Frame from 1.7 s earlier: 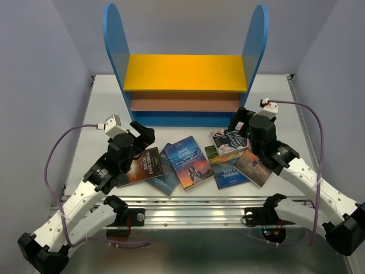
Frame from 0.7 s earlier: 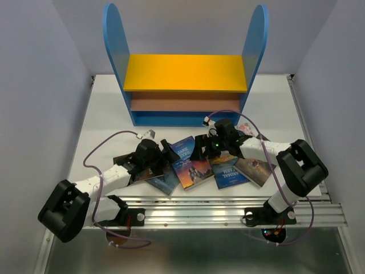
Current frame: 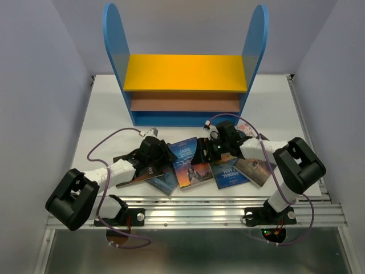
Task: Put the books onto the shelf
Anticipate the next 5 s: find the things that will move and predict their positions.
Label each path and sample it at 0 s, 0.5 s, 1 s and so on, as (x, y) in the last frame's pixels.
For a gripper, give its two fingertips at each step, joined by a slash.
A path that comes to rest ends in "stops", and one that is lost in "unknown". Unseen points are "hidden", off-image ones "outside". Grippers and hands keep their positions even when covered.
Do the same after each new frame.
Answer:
Jane Eyre book: (190, 163) (190, 162) (191, 161) (192, 160) (194, 147) (195, 135) (192, 134) (187, 128) (177, 101) (166, 75) (153, 60)
robot's left gripper: (171, 161)/(177, 158) (172, 160)/(178, 158) (174, 160)/(180, 158) (173, 161)/(180, 159) (163, 129)/(180, 127) (169, 124)/(181, 130) (180, 131)/(185, 139) (181, 132)/(183, 135) (167, 126)/(171, 127) (158, 81)/(165, 83) (154, 66)/(161, 67)
robot's right gripper: (190, 164)/(201, 162) (190, 161)/(201, 163) (190, 157)/(196, 158) (194, 157)/(197, 157) (199, 135)/(202, 134) (202, 135)/(204, 132) (198, 136)/(200, 133) (195, 130)/(197, 128) (201, 115)/(215, 109) (207, 124)/(223, 118) (205, 125)/(221, 119)

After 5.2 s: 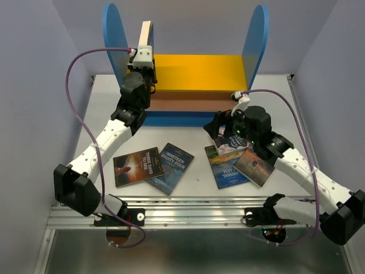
Jane Eyre book: (147, 56) (135, 50) (134, 49) (131, 49) stops
robot's left gripper: (143, 60)/(150, 60) (131, 53)/(138, 52) (130, 51)/(137, 51) (125, 54)/(134, 52) (120, 55)/(134, 51) (120, 62)/(142, 57) (112, 75)/(134, 69) (166, 118)/(183, 119) (212, 130)/(224, 135) (238, 148)/(249, 156) (235, 154)/(248, 161)
robot's right gripper: (204, 125)/(221, 120) (202, 127)/(218, 121) (201, 127)/(216, 121) (200, 127)/(216, 122) (199, 128)/(215, 122) (199, 128)/(214, 123) (199, 128)/(214, 123) (223, 127)/(239, 133) (270, 139)/(281, 155) (268, 152)/(275, 169) (263, 149)/(270, 165)

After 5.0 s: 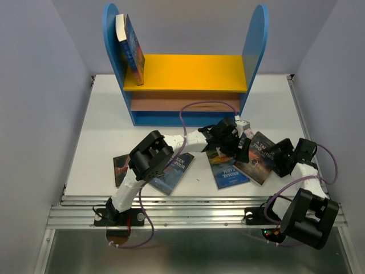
A Tale of Two Cities book: (257, 158) (254, 154) (247, 146) (219, 111) (190, 75) (169, 58) (151, 54) (137, 51) stops
robot's left gripper: (235, 154)/(248, 161) (238, 156)/(250, 162) (240, 156)/(243, 157) (221, 133)/(224, 135) (183, 93)/(189, 94) (152, 68)/(157, 67) (145, 65)/(150, 64) (137, 67)/(142, 65) (132, 70)/(142, 66) (130, 71)/(143, 66) (124, 74)/(143, 63)
robot's right gripper: (263, 150)/(270, 166) (258, 148)/(263, 161) (255, 147)/(262, 160) (262, 123)/(271, 134) (234, 125)/(248, 127) (226, 128)/(241, 129) (226, 125)/(241, 126) stops

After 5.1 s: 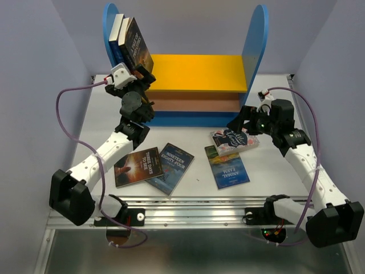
robot's left gripper: (120, 77)/(139, 64) (140, 66)/(163, 65) (158, 65)/(180, 65) (141, 60)/(163, 57) (138, 58)/(160, 55) (144, 58)/(166, 56) (153, 61)/(173, 60) (149, 62)/(168, 60) (149, 62)/(169, 61) (156, 47)/(177, 46) (163, 100)/(182, 105)
robot's right gripper: (227, 125)/(241, 125) (228, 127)/(243, 126) (228, 127)/(243, 127) (229, 127)/(243, 128) (229, 127)/(244, 128) (229, 127)/(244, 127) (230, 127)/(245, 127) (230, 127)/(245, 127) (230, 127)/(246, 127) (231, 126)/(246, 127) (236, 130)/(252, 135)

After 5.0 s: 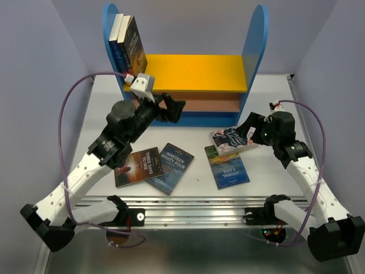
Three Days to See book: (137, 167) (137, 167) (137, 167) (137, 167) (137, 168) (136, 169) (134, 171) (132, 173) (129, 175) (135, 168) (161, 147)
robot's left gripper: (164, 94)/(184, 100) (152, 151)/(169, 147) (148, 150)/(165, 143) (124, 164)/(136, 149) (122, 169)/(132, 153) (122, 169)/(132, 153) (122, 169)/(132, 153) (122, 169)/(131, 152) (122, 169)/(132, 153) (130, 145)/(143, 132) (139, 126)/(154, 120)
robot's right gripper: (236, 130)/(252, 134) (213, 149)/(228, 150) (188, 164)/(201, 162) (158, 154)/(170, 148) (146, 153)/(157, 145) (146, 157)/(156, 150) (146, 159)/(156, 156) (150, 160)/(156, 159) (153, 163)/(154, 163) (158, 154)/(159, 154) (178, 133)/(178, 131)

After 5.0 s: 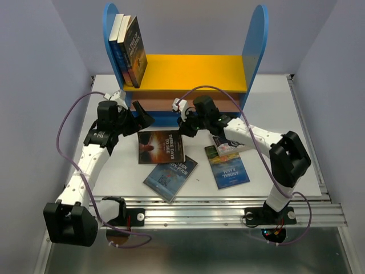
Three Days to See book: (161, 147) (166, 146) (168, 150) (170, 151) (173, 152) (175, 154) (172, 157) (161, 160) (149, 161) (133, 157) (128, 155)
robot's left gripper: (139, 126)/(154, 120) (154, 110)/(166, 117) (167, 122)/(176, 135) (172, 131)/(183, 142) (171, 135)/(178, 139) (176, 138)/(184, 142) (177, 143)/(184, 147) (162, 131)/(171, 132) (164, 120)/(164, 120) (138, 133)/(155, 124) (109, 158)/(117, 141)
robot's right gripper: (178, 132)/(178, 131) (185, 132)/(186, 131) (189, 135)/(189, 134) (191, 136)/(191, 134) (192, 134)/(192, 133) (195, 135)/(194, 134) (194, 135)/(194, 133) (196, 113)/(205, 92) (201, 106)/(217, 90) (185, 131)/(193, 116) (145, 142)/(156, 133)

